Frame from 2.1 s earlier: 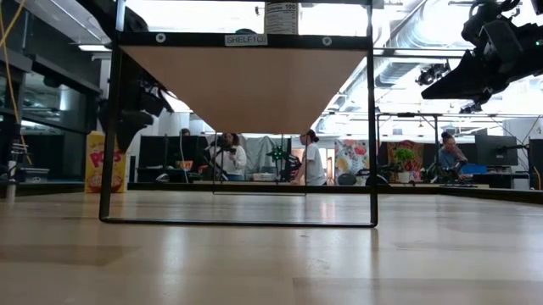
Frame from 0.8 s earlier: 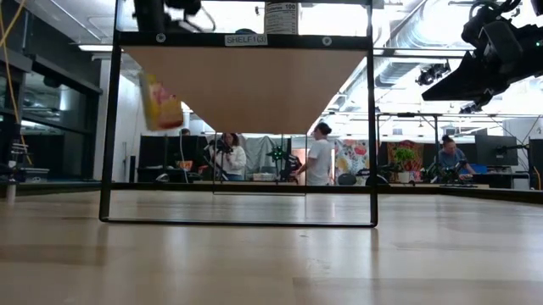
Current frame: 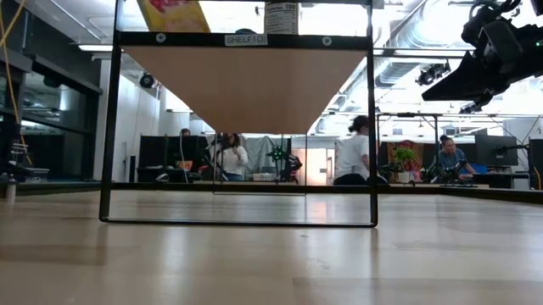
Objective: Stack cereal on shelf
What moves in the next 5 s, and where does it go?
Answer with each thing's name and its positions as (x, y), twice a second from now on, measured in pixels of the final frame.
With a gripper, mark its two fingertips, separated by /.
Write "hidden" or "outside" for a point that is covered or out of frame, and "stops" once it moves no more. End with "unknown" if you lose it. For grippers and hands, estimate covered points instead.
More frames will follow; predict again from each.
yellow Pops cereal box: (173, 13) (204, 13) (217, 18) (220, 18) stops
robot's left gripper: outside outside (215, 9)/outside (207, 4)/outside outside (167, 11)/(167, 10) (206, 0)/(206, 0) (203, 23)/(203, 23) (208, 44)/(208, 44) (216, 47)/(216, 47) (199, 38)/(199, 38)

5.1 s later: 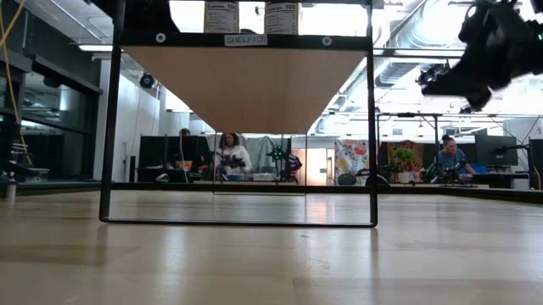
robot's left gripper: (198, 45)/(198, 45) (207, 44)/(208, 44) (212, 43)/(212, 43) (218, 37)/(218, 37) (228, 33)/(228, 33) (221, 42)/(221, 42) (198, 39)/(198, 39) (182, 22)/(182, 22) (162, 36)/(162, 36) (158, 49)/(158, 49) (155, 59)/(155, 59)
robot's right gripper: (423, 94)/(423, 94) (375, 63)/(375, 63) (320, 46)/(320, 46) (307, 61)/(307, 61) (309, 67)/(309, 67) (310, 67)/(310, 67) (333, 61)/(333, 61) (394, 41)/(394, 41) (423, 60)/(423, 60) (428, 63)/(428, 63) (425, 71)/(425, 71)

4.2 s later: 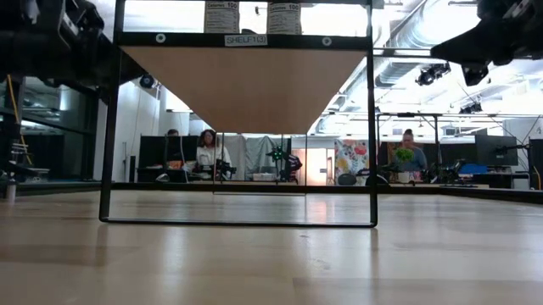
robot's left gripper: (158, 51)/(158, 51) (157, 50)/(157, 50) (154, 72)/(154, 72) (151, 87)/(151, 86) (146, 58)/(146, 58) (139, 32)/(139, 32) (131, 14)/(130, 13) (130, 17)/(130, 17) (139, 33)/(139, 33) (130, 51)/(130, 50) (131, 52)/(130, 52)
robot's right gripper: (431, 53)/(431, 53) (424, 75)/(424, 75) (423, 79)/(423, 79) (423, 80)/(423, 80) (425, 69)/(425, 69) stops

